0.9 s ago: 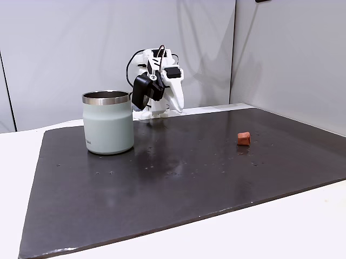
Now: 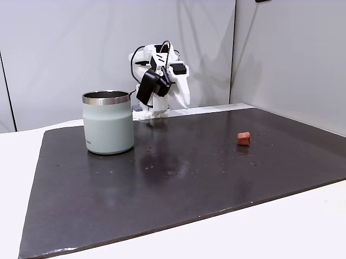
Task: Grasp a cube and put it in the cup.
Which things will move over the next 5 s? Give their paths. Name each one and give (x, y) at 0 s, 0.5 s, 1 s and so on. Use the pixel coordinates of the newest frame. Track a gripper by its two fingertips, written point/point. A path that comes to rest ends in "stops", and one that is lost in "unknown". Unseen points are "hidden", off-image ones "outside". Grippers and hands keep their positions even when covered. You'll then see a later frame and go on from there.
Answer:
small red cube: (244, 139) (244, 139) (244, 139) (244, 139) (244, 139) (244, 139) (244, 139) (244, 139) (243, 139) (240, 136) (243, 122)
white robot gripper: (186, 108)/(188, 108) (206, 90)/(208, 89) (220, 98)/(223, 97) (230, 102)/(235, 100) (232, 103)/(243, 101) (233, 104)/(259, 100) (228, 120)/(255, 121) (228, 134)/(254, 138) (229, 140)/(253, 144) (233, 139)/(248, 140) (238, 124)/(252, 126)

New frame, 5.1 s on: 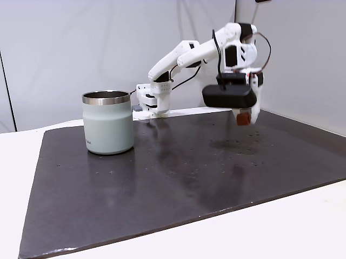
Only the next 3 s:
small red cube: (244, 119) (206, 85) (167, 52) (134, 42) (110, 67) (105, 76) hidden
white robot gripper: (238, 121)/(252, 124) (204, 89)/(214, 92) (170, 57)/(175, 61) (140, 48)/(142, 51) (116, 71)/(116, 74) (111, 79)/(112, 83) (110, 81)/(109, 83)

